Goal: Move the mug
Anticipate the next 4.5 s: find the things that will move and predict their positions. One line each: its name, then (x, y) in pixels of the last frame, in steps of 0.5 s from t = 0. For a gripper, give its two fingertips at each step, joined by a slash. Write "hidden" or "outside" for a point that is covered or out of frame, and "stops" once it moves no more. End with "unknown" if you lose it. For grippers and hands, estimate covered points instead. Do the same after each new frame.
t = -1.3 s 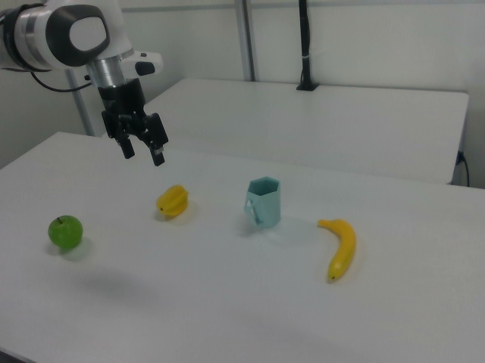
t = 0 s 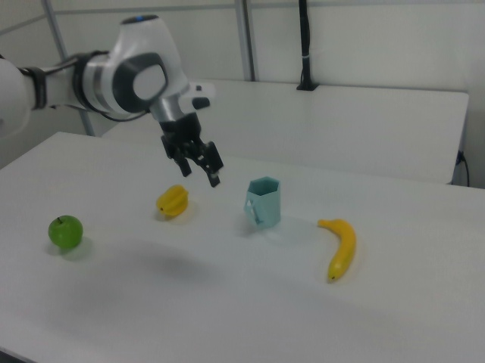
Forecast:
light blue mug: (263, 203) (263, 203) (264, 200) (251, 202) (207, 212) (184, 221) (178, 229) (174, 236) stops
gripper: (216, 186)/(191, 177) (253, 214)/(229, 203) (257, 217)/(247, 213) (256, 215)/(250, 212) (212, 219)/(205, 217) (164, 238)/(157, 236) (167, 246)/(159, 244) (167, 255)/(141, 248) (162, 194)/(135, 190) (156, 158)/(128, 154)

